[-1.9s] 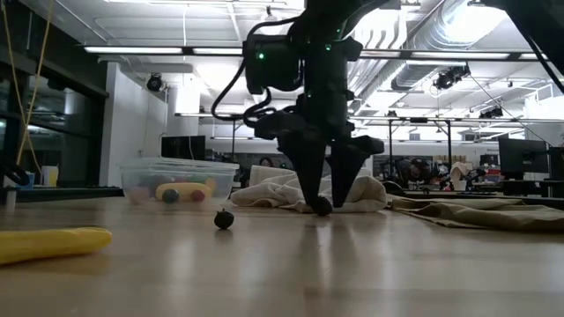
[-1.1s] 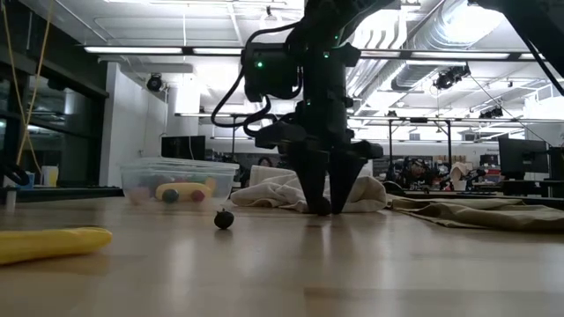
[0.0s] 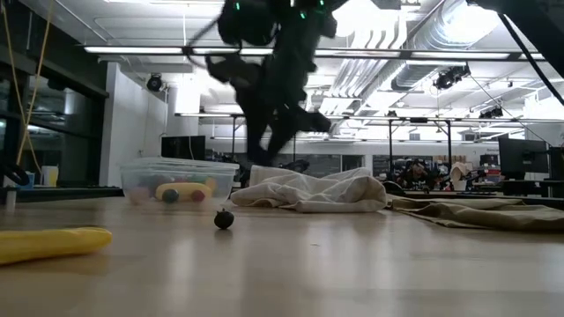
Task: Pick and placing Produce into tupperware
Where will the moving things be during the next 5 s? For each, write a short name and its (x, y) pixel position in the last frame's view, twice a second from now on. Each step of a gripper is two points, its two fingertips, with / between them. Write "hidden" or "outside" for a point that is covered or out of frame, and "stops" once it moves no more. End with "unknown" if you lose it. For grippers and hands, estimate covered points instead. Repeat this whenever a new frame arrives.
dark round fruit: (262, 157) (198, 68) hidden hidden hidden hidden hidden hidden hidden hidden hidden
robot's right gripper: (255, 162)/(267, 166) (189, 69)/(199, 82) outside outside outside outside outside outside outside outside outside

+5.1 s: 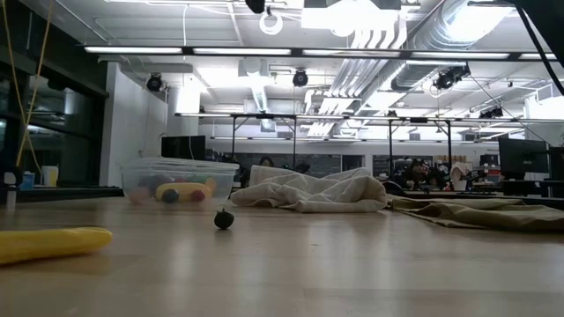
dark round fruit: hidden hidden hidden hidden hidden hidden (190, 2) (185, 54) (188, 78) (188, 114) (178, 161)
robot's left gripper: outside outside outside outside outside outside outside (186, 61)/(185, 58) (193, 82)/(193, 79) (195, 111)/(195, 107) (180, 149)/(183, 146)
robot's right gripper: outside outside outside outside outside outside (294, 21)/(301, 44) (315, 52)/(321, 66) (346, 107)/(354, 120) (357, 92)/(368, 113) (357, 91)/(367, 112)

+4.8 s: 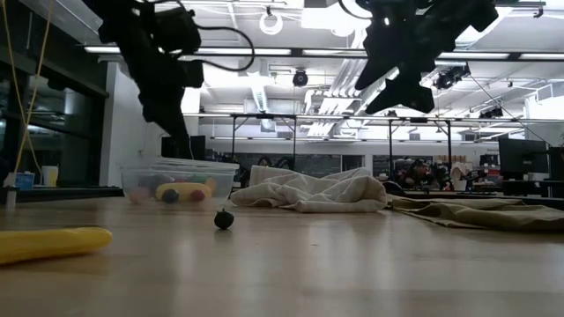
dark round fruit: (184, 155) (169, 170) (154, 184) (144, 193) stops
robot's left gripper: (185, 139)/(186, 137) (179, 152)/(182, 150) (184, 150)/(189, 145) (185, 66)/(186, 56) (168, 7)/outside outside outside outside stops
robot's right gripper: (357, 91)/(367, 113) (357, 91)/(367, 112) (357, 90)/(366, 112) (328, 46)/(333, 72) (329, 30)/(332, 61) (301, 24)/(307, 55) outside/(338, 28) (317, 71)/(332, 91) (308, 133)/(327, 145) (299, 178)/(319, 185) (235, 202)/(261, 203)

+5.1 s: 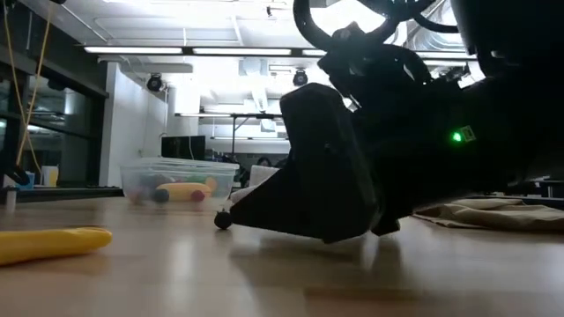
small dark berry with stem: (224, 219) (224, 219) (224, 219) (223, 219) (222, 219) (220, 215) (211, 195) (206, 123) (203, 36) hidden hidden
robot's right gripper: (236, 215)/(262, 214) (231, 214)/(257, 213) (222, 218)/(247, 217) (209, 216)/(235, 214) (208, 219)/(227, 218) (212, 219)/(223, 218) (211, 212)/(220, 212) (191, 141)/(200, 147) (199, 18)/(204, 28) outside (260, 7)/(263, 14)

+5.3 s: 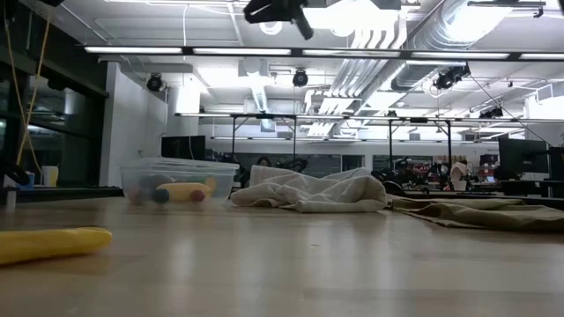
small dark berry with stem: (254, 15) (240, 57) (225, 100) (216, 143) (214, 187) (214, 195) stops
robot's left gripper: outside outside outside outside outside outside outside outside outside (83, 34)/(84, 14) (104, 66)/(110, 54)
robot's right gripper: (246, 15)/(250, 21) (217, 69)/(220, 74) (211, 119)/(215, 122) (215, 129)/(219, 131) (212, 126)/(219, 131) (179, 61)/(182, 73) (258, 50)/(258, 63) (362, 66)/(358, 78) (396, 40)/(392, 55) (411, 46)/(404, 59) (422, 65)/(415, 76)

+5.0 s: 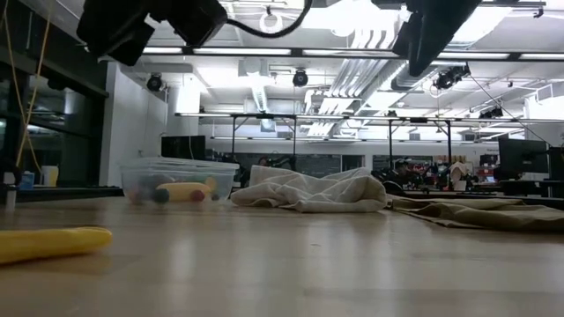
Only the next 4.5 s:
robot's left gripper: (104, 66)/(110, 54) (140, 71)/(153, 62) (137, 102)/(156, 95) (144, 115)/(165, 109) (121, 112)/(148, 103) (109, 96)/(161, 79) (111, 92)/(164, 77) (106, 127)/(160, 112) (78, 176)/(125, 165) (68, 212)/(110, 204)
robot's right gripper: (422, 65)/(415, 76) (421, 72)/(413, 81) (445, 79)/(432, 87) (449, 81)/(435, 88) (451, 77)/(437, 85) (451, 77)/(436, 85) (447, 76)/(432, 83) (446, 76)/(431, 83) (445, 75)/(430, 83) (441, 74)/(427, 81)

